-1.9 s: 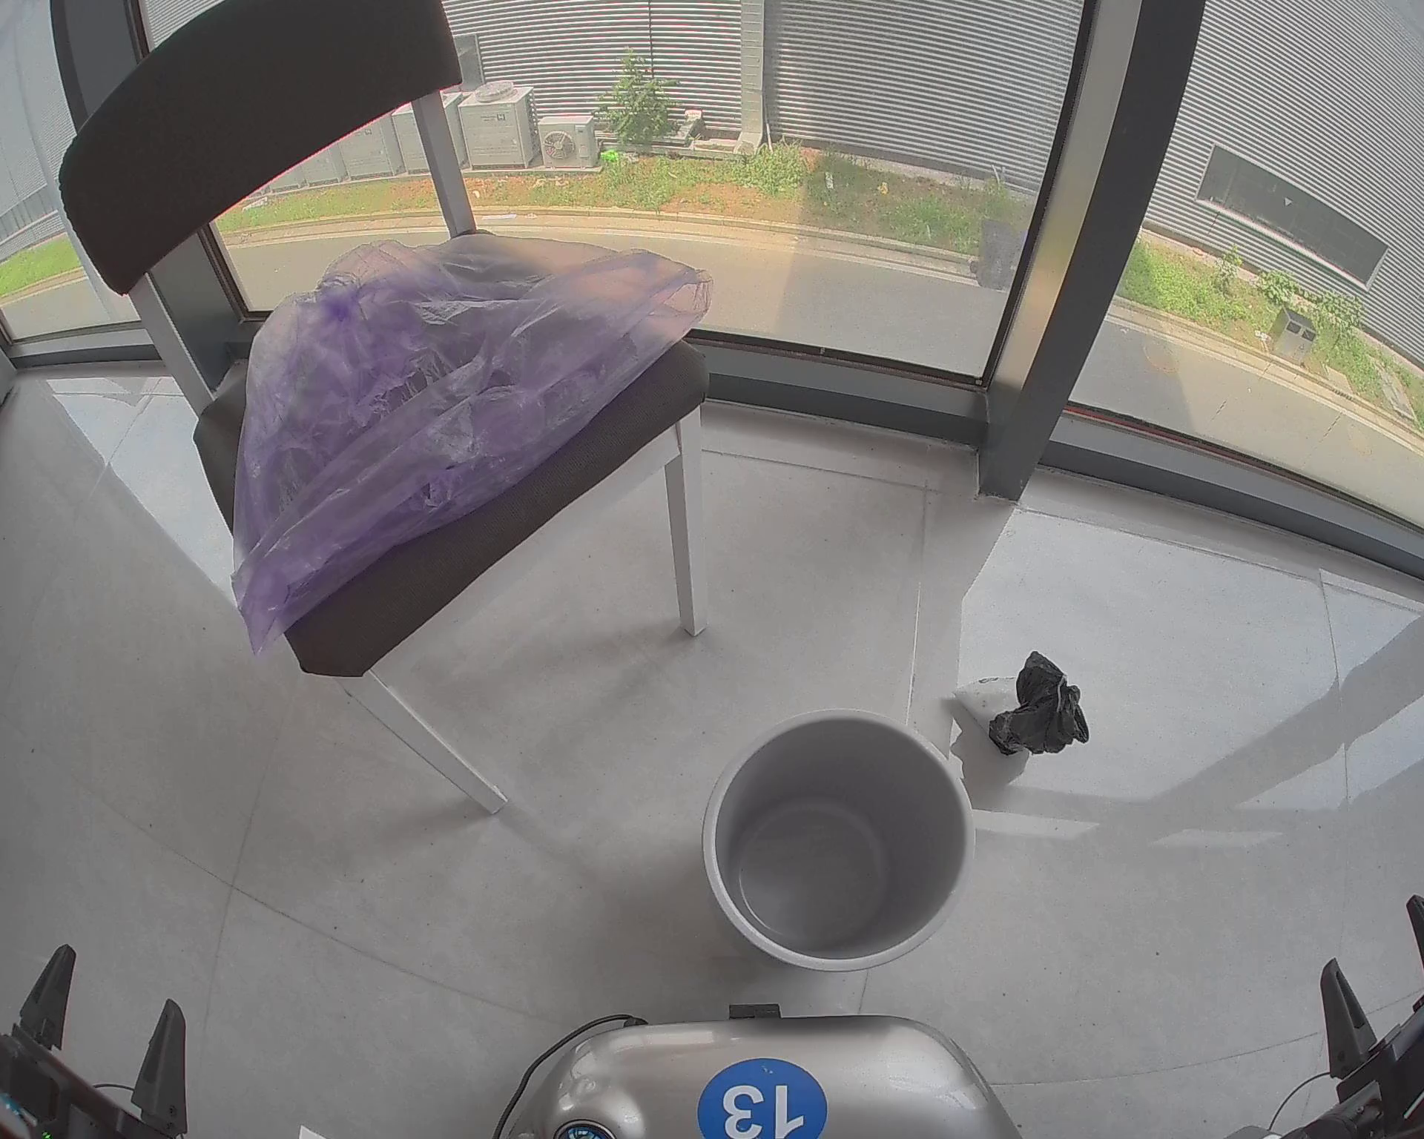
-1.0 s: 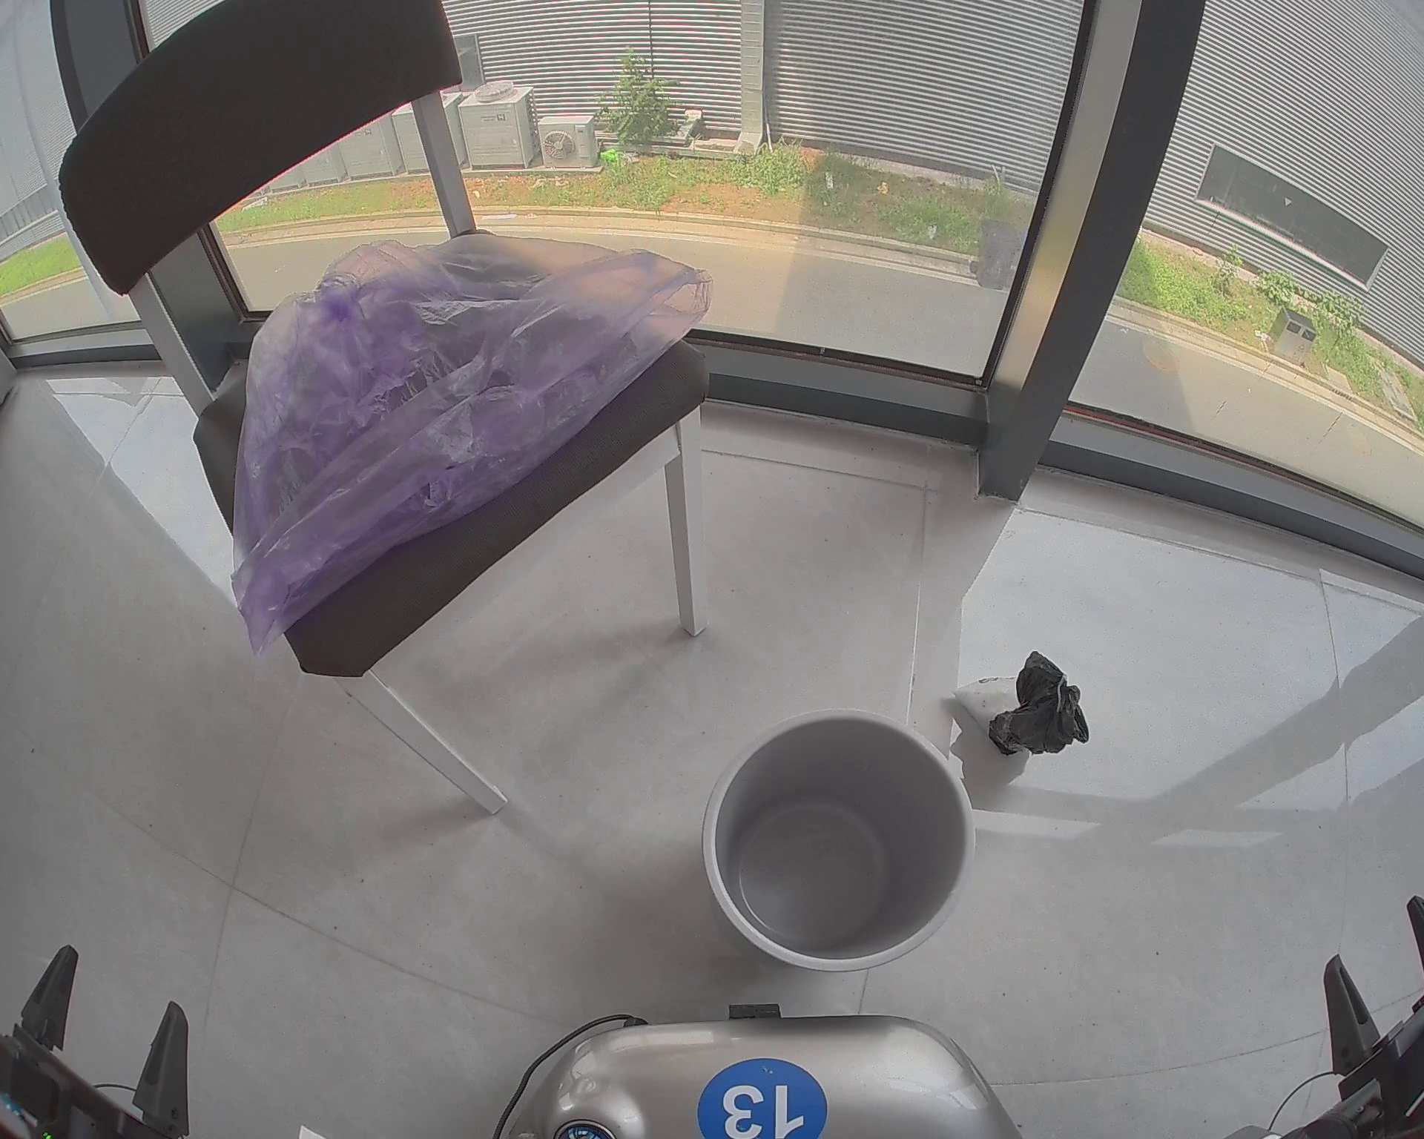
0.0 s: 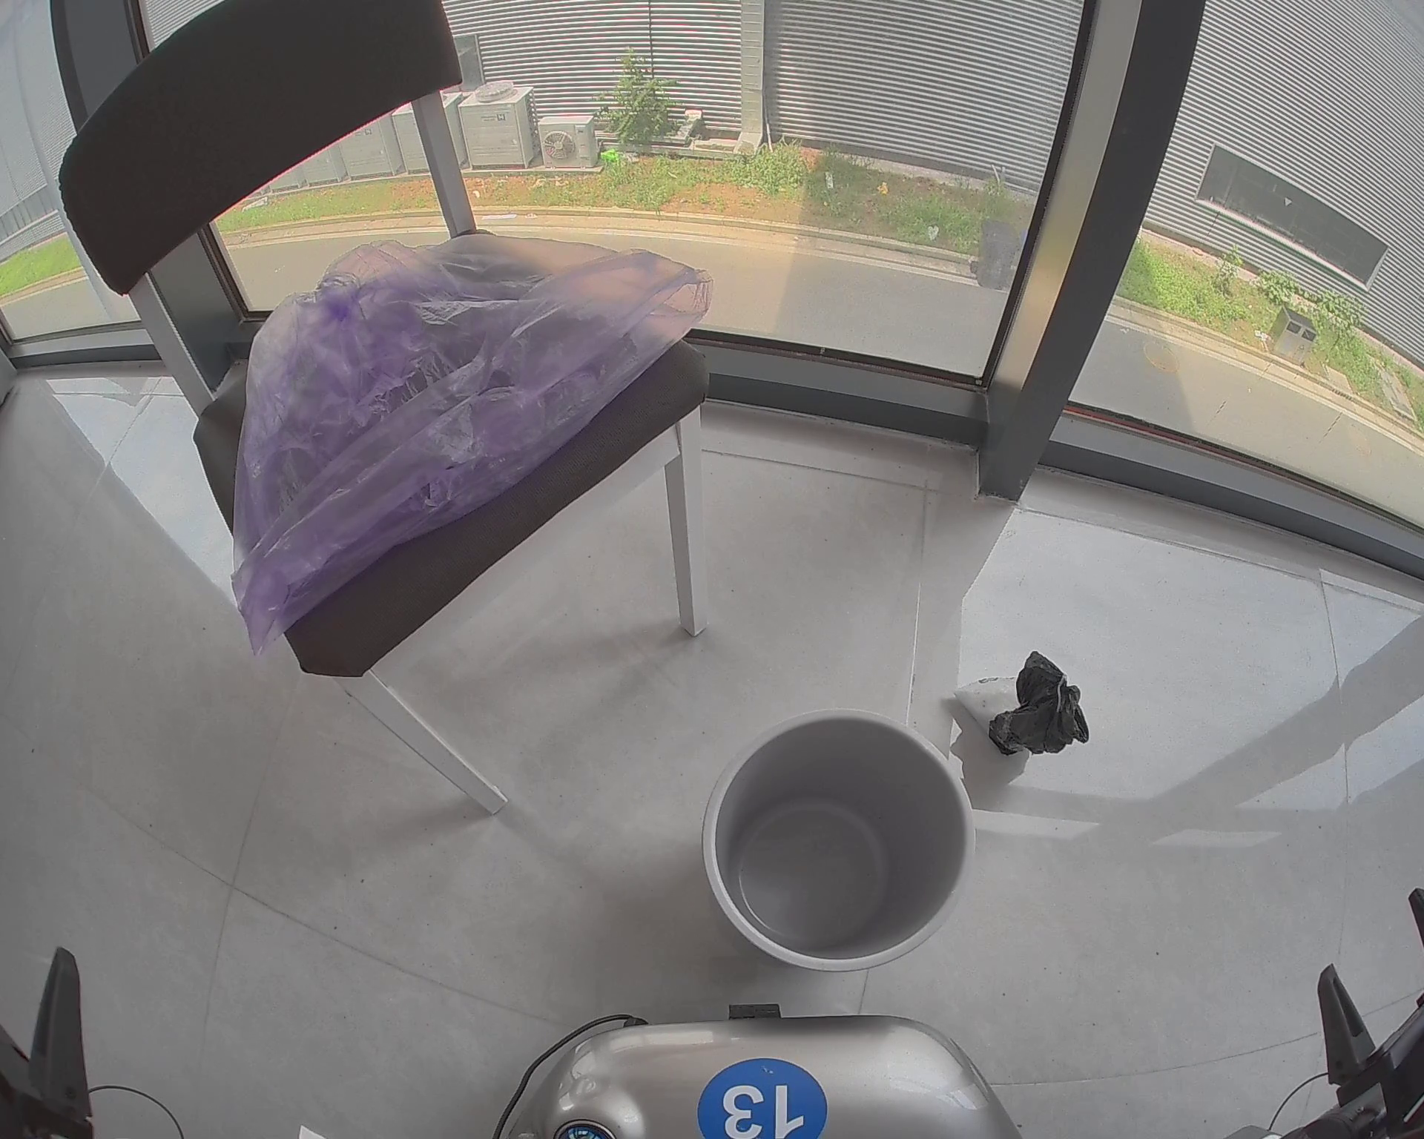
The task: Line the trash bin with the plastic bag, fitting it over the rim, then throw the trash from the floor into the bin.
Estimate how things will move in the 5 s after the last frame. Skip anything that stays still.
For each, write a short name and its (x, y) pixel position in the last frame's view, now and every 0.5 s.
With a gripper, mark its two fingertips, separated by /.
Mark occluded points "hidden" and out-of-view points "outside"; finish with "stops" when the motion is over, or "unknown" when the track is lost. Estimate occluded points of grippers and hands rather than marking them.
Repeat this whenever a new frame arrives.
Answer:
robot's left gripper: outside/(68, 954) (0, 734)/(119, 841) (89, 580)/(198, 664) (167, 577)/(272, 655) (183, 531)/(284, 599) (164, 521)/(263, 579) (161, 528)/(261, 576) (160, 535)/(259, 576) (132, 515)/(234, 544) stops
robot's right gripper: (1343, 962)/(1422, 890) outside outside outside outside outside outside outside outside outside outside

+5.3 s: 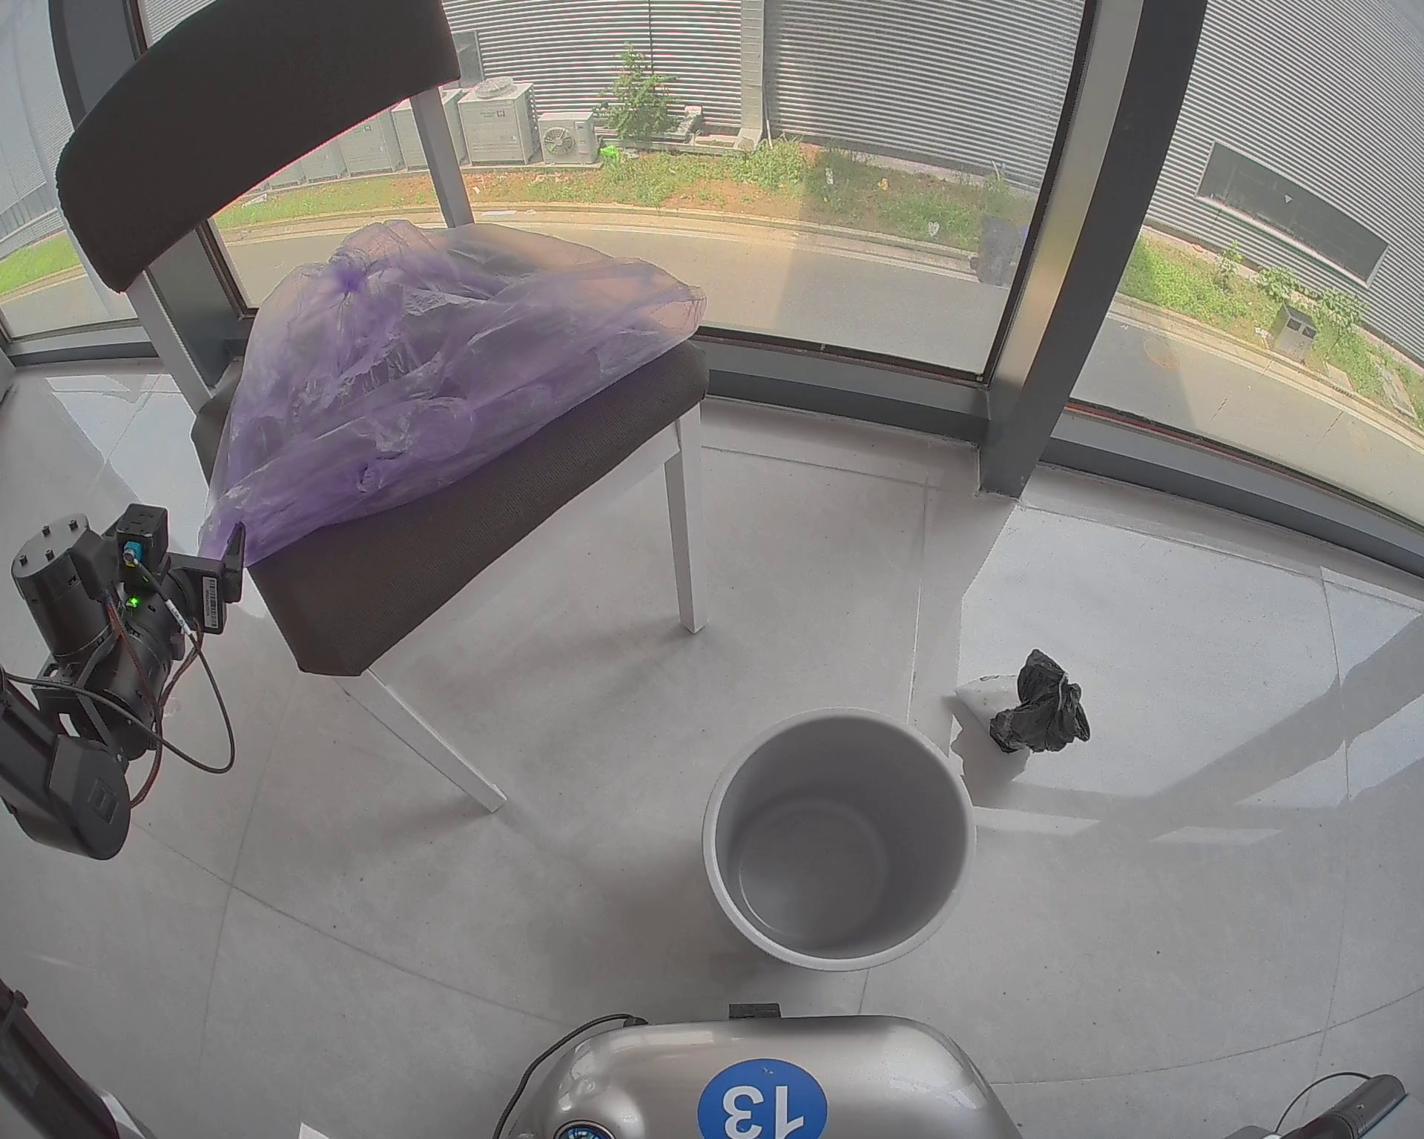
purple plastic bag: (421, 369) (419, 367) (417, 365) (416, 359) (418, 339) (419, 319) (412, 306) (367, 306) (337, 307) (340, 343) (380, 399)
robot's left gripper: (146, 517)/(233, 534) (186, 526)/(191, 527) (177, 507)/(182, 507) (171, 433)/(176, 433) (172, 331)/(177, 331) (168, 233)/(174, 232) (124, 249)/(130, 248) (126, 165)/(132, 163) (143, 69)/(149, 66) outside outside
robot's right gripper: outside outside outside (1423, 251)/outside (1318, 257)/(1382, 303) (1157, 318)/(1245, 353) (1105, 387)/(1202, 395) (1113, 448)/(1202, 429) (1020, 563)/(1127, 515) (905, 669)/(1027, 604) (748, 793)/(887, 716)

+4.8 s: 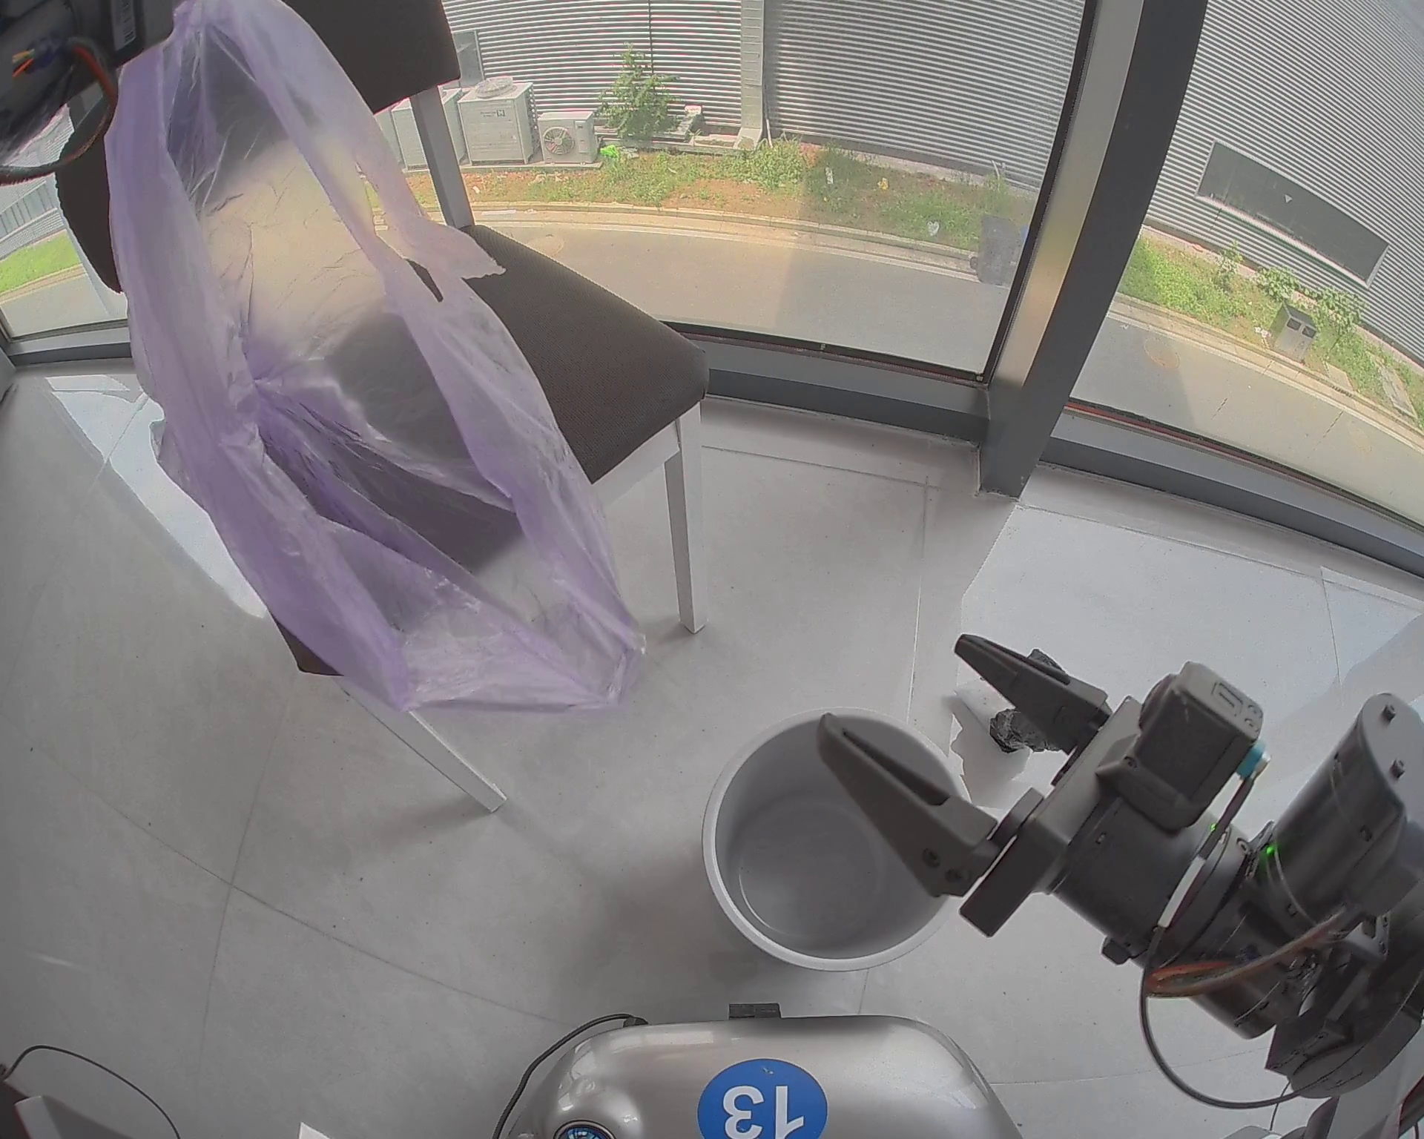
purple plastic bag: (363, 387) (405, 416) (436, 368) (441, 340) (406, 350) (359, 387) (338, 398) (368, 367) (417, 369) (500, 404) (584, 503)
robot's left gripper: outside outside outside outside outside outside outside outside (158, 22)/(166, 17) (124, 109)/(131, 106) (191, 264)/(197, 266)
robot's right gripper: (814, 741)/(947, 662) (691, 855)/(833, 773) (634, 825)/(793, 769) (597, 663)/(763, 654) (619, 586)/(774, 604) (607, 609)/(756, 627) (602, 625)/(749, 642) (653, 631)/(701, 637) (701, 578)/(708, 579) (893, 544)/(900, 545) (1014, 633)/(1019, 633)

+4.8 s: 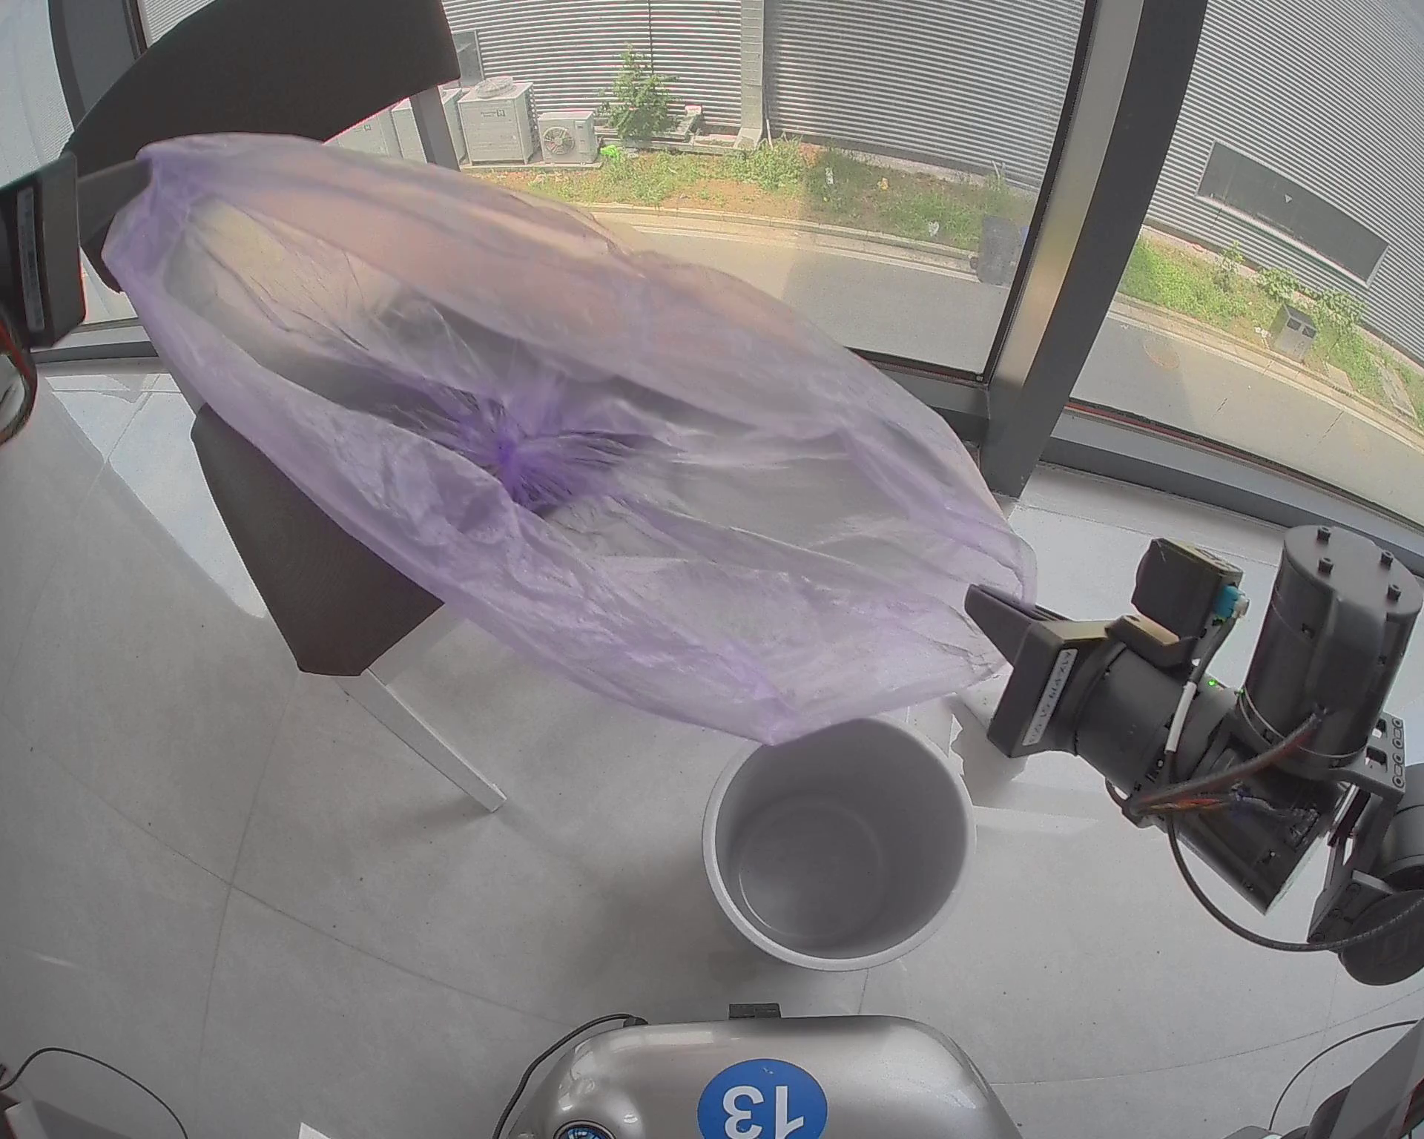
purple plastic bag: (563, 445) (615, 591) (664, 675) (716, 688) (774, 690) (796, 704) (822, 757) (878, 823) (898, 858) (890, 872) (881, 885)
robot's left gripper: (156, 194)/(163, 194) (188, 418)/(194, 422) (204, 470)/(210, 474) (337, 398)/(344, 402) (580, 410)/(590, 413) (724, 448)/(734, 452) (790, 495)/(800, 497) (850, 586)/(860, 589) (855, 687)/(864, 690) (856, 754)/(863, 757) (820, 727)/(827, 730)
robot's right gripper: (985, 607)/(990, 607) (1062, 702)/(1067, 700) (1117, 735)/(1122, 732) (1091, 682)/(1096, 677) (1055, 661)/(1060, 654) (966, 664)/(971, 656) (978, 758)/(983, 750) (1055, 807)/(1060, 800) (1064, 806)/(1068, 799) (1049, 842)/(1053, 836) (996, 850)/(1000, 844)

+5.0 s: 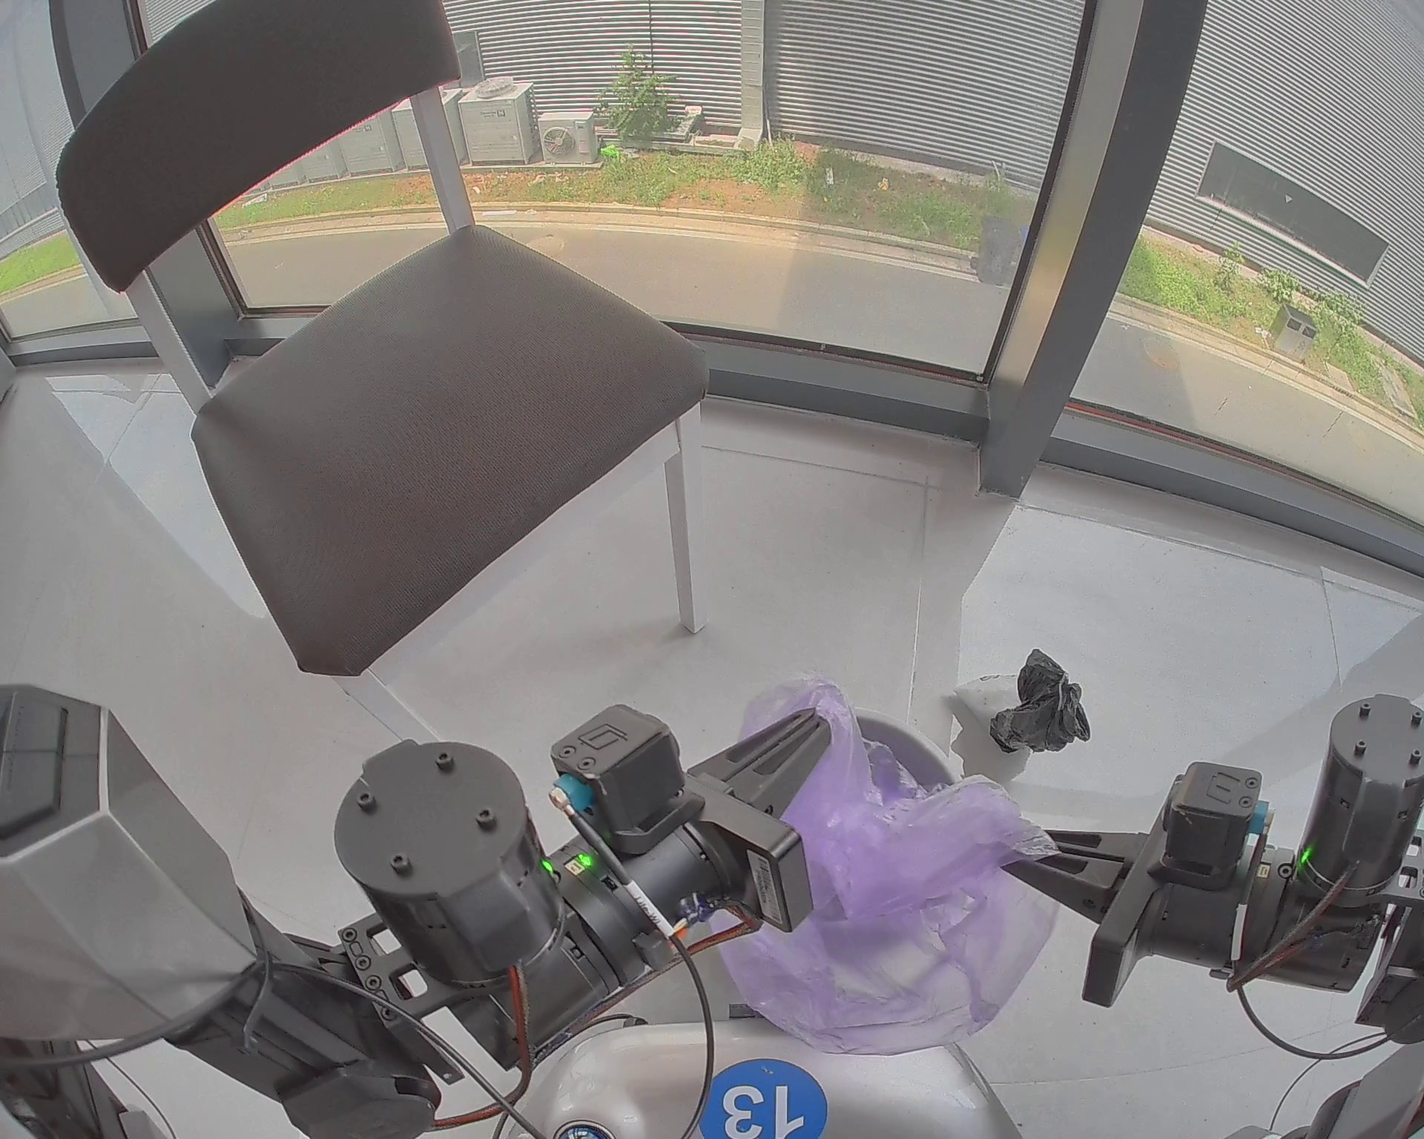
purple plastic bag: (881, 885) (886, 874) (892, 867) (895, 874) (878, 882) (862, 877) (854, 887) (853, 903) (853, 919) (847, 908) (843, 897)
robot's left gripper: (820, 727)/(827, 730) (797, 717)/(804, 720) (778, 711)/(784, 714) (786, 751)/(792, 753) (768, 760)/(774, 761) (685, 782)/(690, 784) (638, 788)/(643, 790) (609, 825)/(614, 828) (611, 858)/(616, 861) (633, 834)/(638, 837) (629, 792)/(634, 794)
robot's right gripper: (996, 850)/(1000, 844) (1006, 828)/(1011, 823) (1048, 808)/(1052, 804) (1038, 839)/(1042, 834) (1012, 831)/(1016, 827) (1031, 821)/(1035, 818) (1058, 883)/(1062, 879) (1080, 904)/(1083, 899) (1084, 932)/(1087, 927) (1050, 878)/(1053, 874) (1037, 829)/(1041, 825)

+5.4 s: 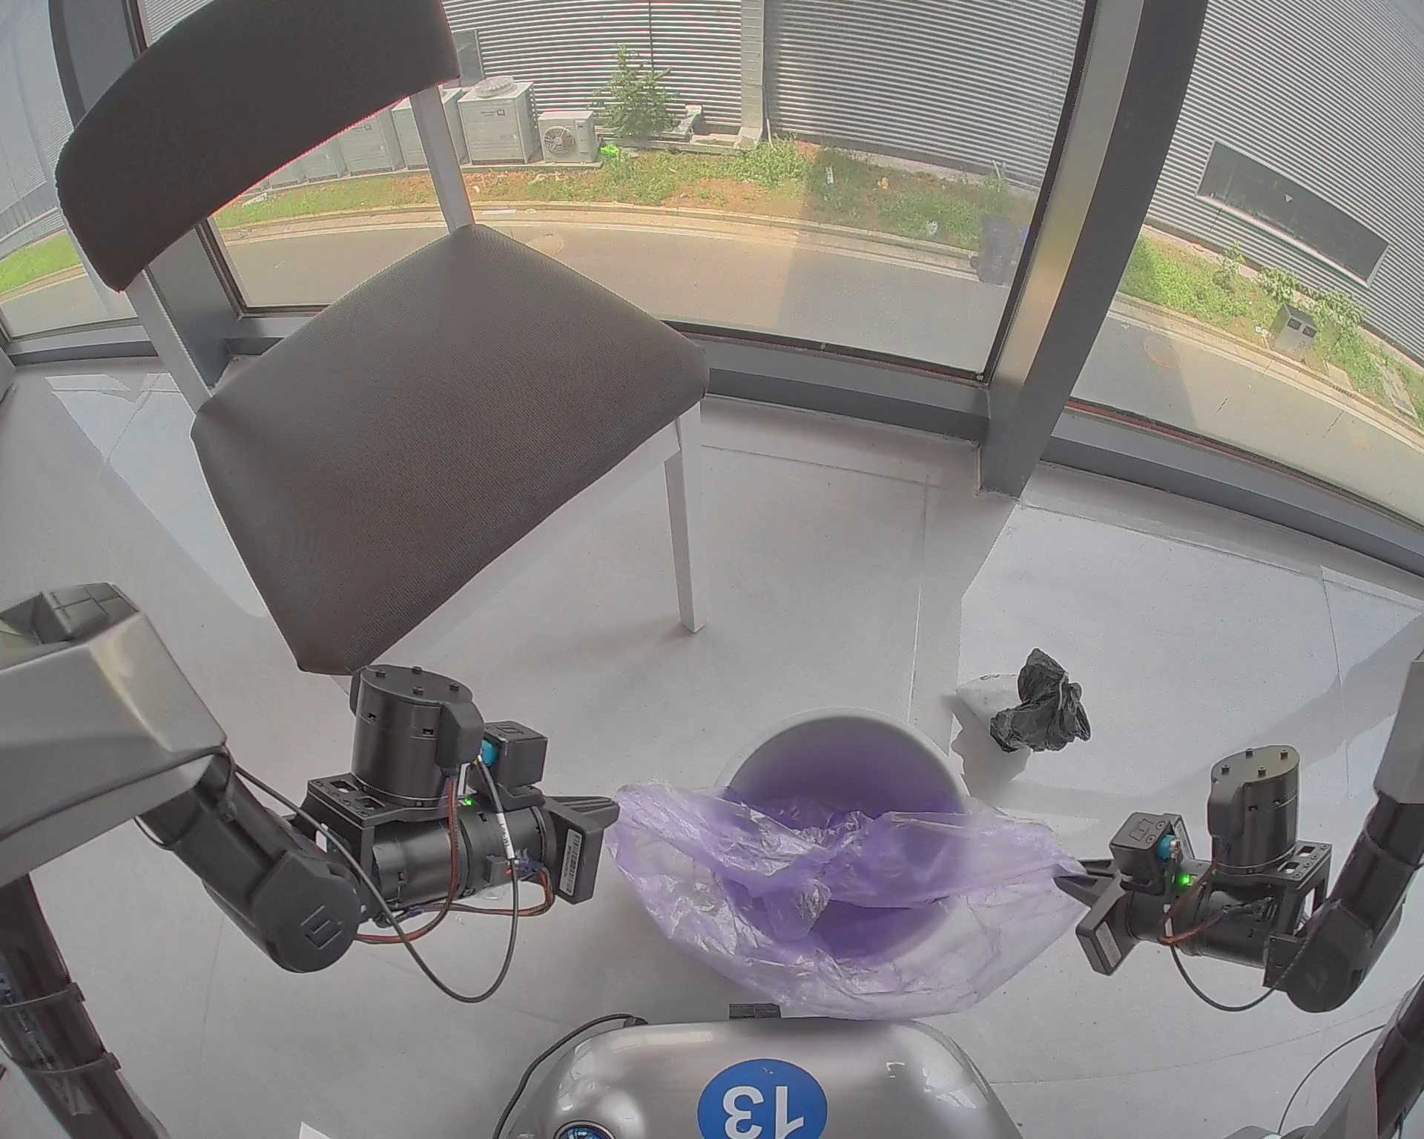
purple plastic bag: (843, 899) (840, 914) (837, 929) (834, 910) (838, 897) (840, 895) (835, 896) (830, 898) stops
robot's left gripper: (611, 818)/(616, 821) (611, 879)/(615, 883) (610, 911)/(614, 915) (618, 864)/(623, 867) (631, 829)/(635, 831) (599, 836)/(603, 838) (591, 839)/(595, 841) (595, 828)/(599, 831) (615, 834)/(619, 837) (599, 838)/(603, 841) (592, 846)/(596, 849)
robot's right gripper: (1061, 890)/(1065, 886) (1074, 914)/(1077, 909) (1058, 953)/(1060, 948) (1024, 875)/(1028, 871) (1045, 842)/(1049, 839) (1072, 877)/(1075, 873) (1057, 918)/(1060, 914) (1035, 924)/(1038, 920) (1018, 924)/(1021, 921) stops

